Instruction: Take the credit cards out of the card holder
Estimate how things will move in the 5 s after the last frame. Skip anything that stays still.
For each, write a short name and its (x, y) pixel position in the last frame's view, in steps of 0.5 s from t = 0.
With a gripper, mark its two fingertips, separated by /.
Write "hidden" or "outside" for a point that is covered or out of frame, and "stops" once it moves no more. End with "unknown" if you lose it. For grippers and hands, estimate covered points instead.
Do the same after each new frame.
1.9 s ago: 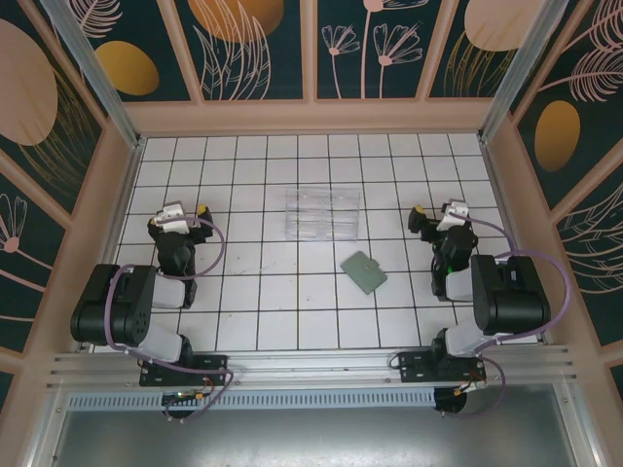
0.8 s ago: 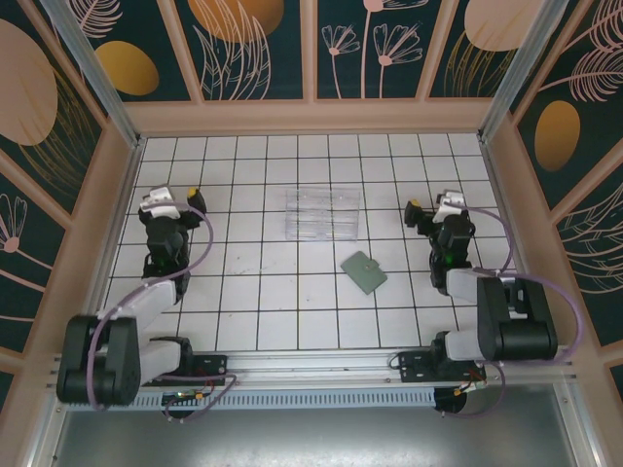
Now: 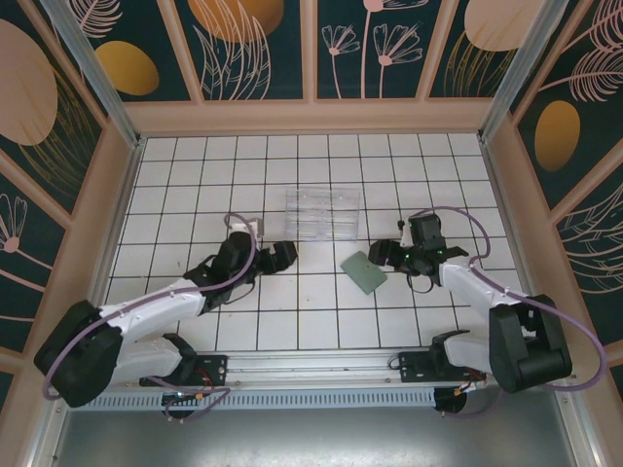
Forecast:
green card holder: (364, 272) (364, 272) (352, 272) (352, 272) (352, 272) (350, 272) (346, 269) (342, 247) (341, 223) (331, 227) (327, 228)
robot's left gripper: (261, 249)/(286, 243) (286, 280)/(310, 273) (293, 279)/(316, 271) (317, 264)/(337, 258) (328, 265)/(345, 260) (330, 265)/(344, 260) (326, 263)/(340, 259) (307, 215)/(322, 213) (297, 201)/(312, 213) (325, 213)/(328, 227) (324, 217)/(325, 225)
robot's right gripper: (371, 254)/(392, 259) (363, 270)/(384, 275) (353, 273)/(372, 278) (360, 271)/(379, 277) (352, 269)/(370, 275) (350, 270)/(363, 275) (347, 270)/(352, 272) (346, 249)/(349, 249) (351, 226)/(351, 223) (341, 235)/(341, 232) (340, 235)/(340, 232)

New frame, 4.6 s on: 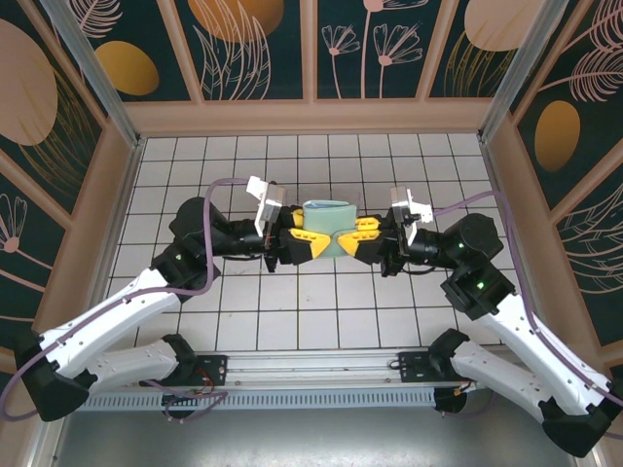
green card holder: (329, 229) (326, 228) (323, 227) (314, 211) (317, 215) (316, 216) (315, 215) (308, 209) (317, 213) (316, 218) (314, 218)
robot's left gripper: (326, 215)/(327, 225) (324, 218)/(325, 224) (317, 216)/(318, 219) (305, 205)/(308, 206) (307, 209)/(310, 210) (306, 210)/(309, 211) (306, 210)/(309, 211) (296, 204)/(299, 205) (305, 207)/(308, 208) (304, 214)/(307, 216) (301, 213)/(304, 216)
robot's right gripper: (341, 235)/(341, 232) (340, 236)/(340, 232) (347, 233)/(356, 209) (339, 226)/(347, 200) (324, 225)/(326, 203) (322, 225)/(323, 208) (323, 219)/(324, 210) (328, 212)/(329, 209) (330, 218)/(332, 206) (326, 224)/(327, 213) (325, 221)/(325, 221)

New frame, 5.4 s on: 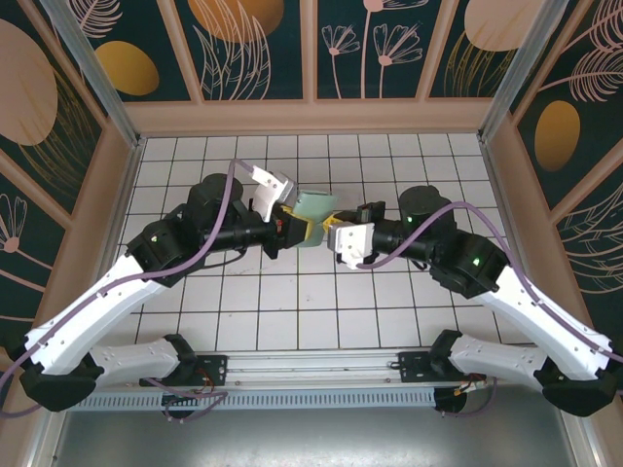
green card holder: (311, 219) (309, 216) (305, 211) (303, 199) (301, 203) (302, 233) (291, 255) (289, 266) (289, 277) (288, 283) (286, 286)
robot's left gripper: (296, 213)/(300, 215) (297, 211)/(300, 213) (291, 202)/(294, 204) (292, 193)/(295, 196) (290, 190)/(293, 193) (305, 217)/(304, 223) (295, 239)/(292, 246) (297, 247)/(294, 254) (300, 260)/(297, 266) (298, 266)/(295, 273) (294, 268)/(292, 275)
robot's right gripper: (325, 223)/(325, 223) (331, 227)/(331, 227) (344, 246)/(347, 222) (329, 222)/(347, 183) (327, 201)/(337, 179) (339, 244)/(339, 220) (331, 275)/(325, 246) (318, 271)/(314, 254) (311, 277)/(306, 258) (311, 279)/(306, 257) (306, 280)/(300, 250)

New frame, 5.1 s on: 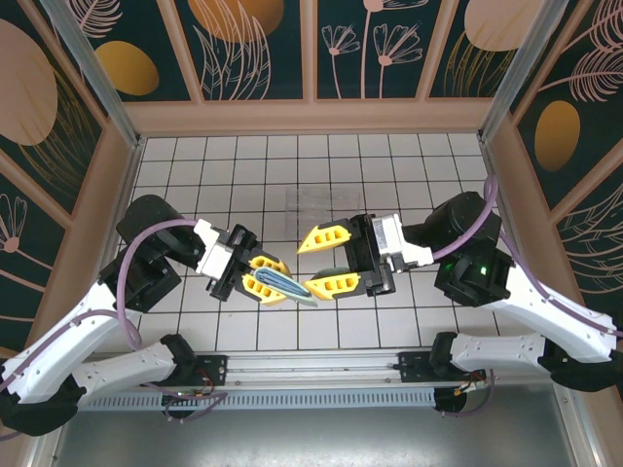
green card holder: (285, 286) (287, 284) (286, 283) (287, 281) (291, 275) (308, 258) (324, 242) (334, 246) (325, 258) (317, 273) (315, 275)
robot's left gripper: (295, 268)/(293, 274) (296, 267)/(294, 274) (295, 266)/(293, 273) (295, 264)/(294, 271) (296, 261)/(294, 268) (295, 225)/(296, 258) (258, 195)/(283, 216) (264, 205)/(289, 211) (256, 228)/(276, 228) (294, 239)/(306, 258) (314, 256)/(316, 268)
robot's right gripper: (308, 281)/(302, 250) (307, 278)/(302, 253) (316, 284)/(311, 259) (312, 289)/(308, 268) (309, 279)/(308, 267) (304, 240)/(304, 239) (337, 196)/(338, 196) (335, 220)/(335, 220) (318, 233)/(318, 233) (311, 251)/(311, 251) (315, 253)/(315, 253)

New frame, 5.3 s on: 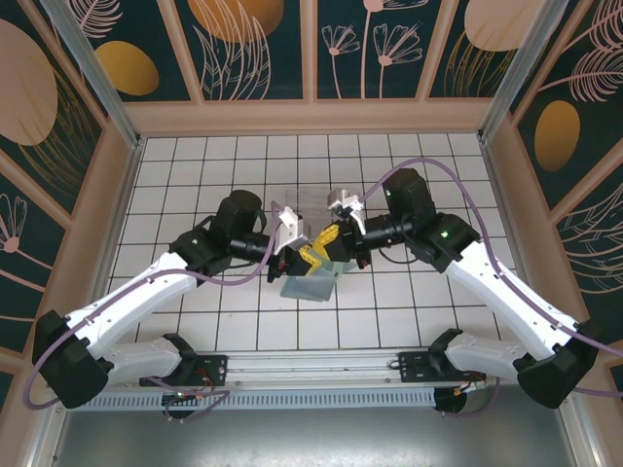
green card holder: (313, 276) (284, 227) (257, 188) (240, 175) (237, 173) (232, 173) (231, 176) (232, 175) (231, 171) (230, 167) (229, 164)
robot's left gripper: (317, 257)/(317, 257) (287, 208)/(287, 209) (227, 177)/(227, 177) (213, 171)/(213, 171) (210, 169)/(210, 169) (202, 170)/(201, 170) (202, 171)/(202, 171) (211, 171)/(211, 171) (210, 171)/(210, 171) (197, 165)/(197, 165) (197, 160)/(197, 160)
robot's right gripper: (314, 247)/(314, 245) (333, 207)/(345, 195) (332, 200)/(338, 192) (298, 187)/(300, 181) (280, 188)/(280, 185) (275, 189)/(275, 188) (269, 197)/(268, 197) (266, 195)/(266, 190) (267, 190)/(268, 185) (267, 193)/(268, 187) (267, 197)/(268, 192)

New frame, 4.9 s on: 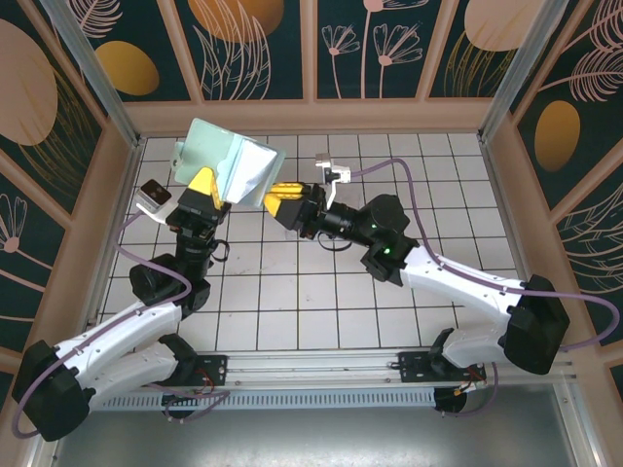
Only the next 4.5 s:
green card holder: (230, 164) (224, 162) (227, 163) (222, 161) (217, 158) (216, 159) (218, 160) (219, 161) (224, 168) (240, 184)
robot's left gripper: (199, 161)/(198, 162) (192, 159)/(191, 160) (192, 158)/(191, 159) (190, 157)/(189, 157) (187, 156)/(186, 157) (180, 157)/(180, 158) (184, 157)/(183, 157) (185, 156)/(185, 157) (182, 156)/(181, 157) (189, 177)/(187, 177)
robot's right gripper: (267, 197)/(268, 191) (267, 197)/(268, 191) (279, 195)/(280, 186) (274, 194)/(275, 184) (264, 189)/(265, 181) (274, 187)/(275, 178) (266, 188)/(267, 178) (263, 185)/(263, 183) (264, 188)/(264, 188) (280, 193)/(280, 193)

